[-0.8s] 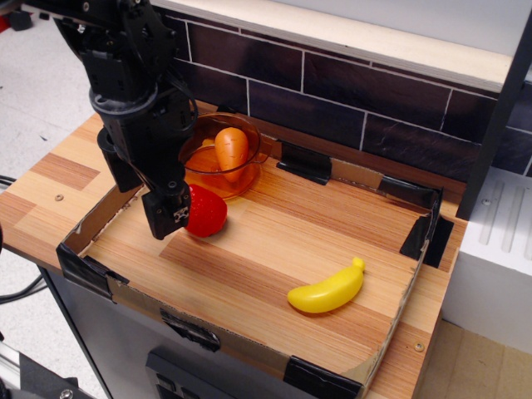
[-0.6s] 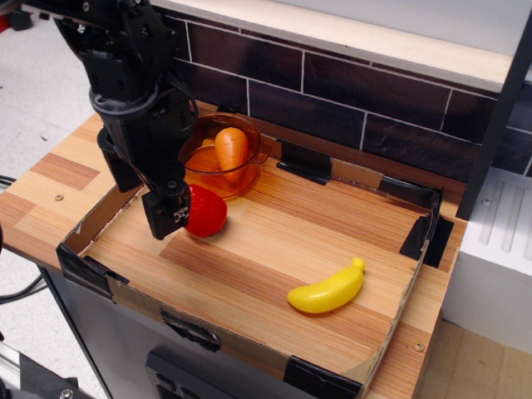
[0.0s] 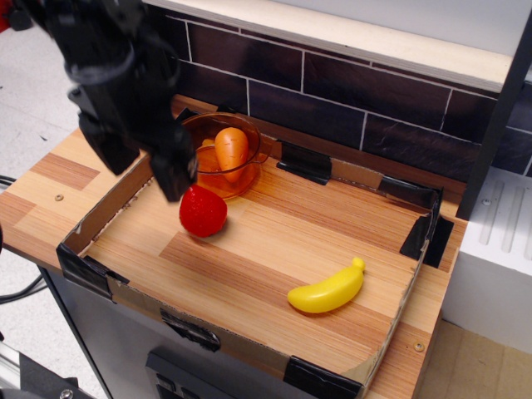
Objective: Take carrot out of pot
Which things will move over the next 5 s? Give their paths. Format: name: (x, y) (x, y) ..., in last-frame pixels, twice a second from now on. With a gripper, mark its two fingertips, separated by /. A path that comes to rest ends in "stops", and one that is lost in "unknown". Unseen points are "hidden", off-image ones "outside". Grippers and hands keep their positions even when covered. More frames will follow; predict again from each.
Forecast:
orange toy carrot: (231, 153) (231, 153) (231, 153) (231, 153) (230, 152) (228, 151) (226, 150) (220, 148) (213, 129) (223, 113) (278, 154)
black robot gripper: (118, 173)/(175, 200) (121, 111)/(189, 109) (139, 107)/(209, 103) (158, 128)/(224, 118) (170, 142)/(233, 131) (179, 154)/(243, 142) (189, 165)/(252, 154) (193, 171)/(246, 164) (194, 152)/(237, 144) (204, 136)/(250, 126) (254, 179)/(305, 175)

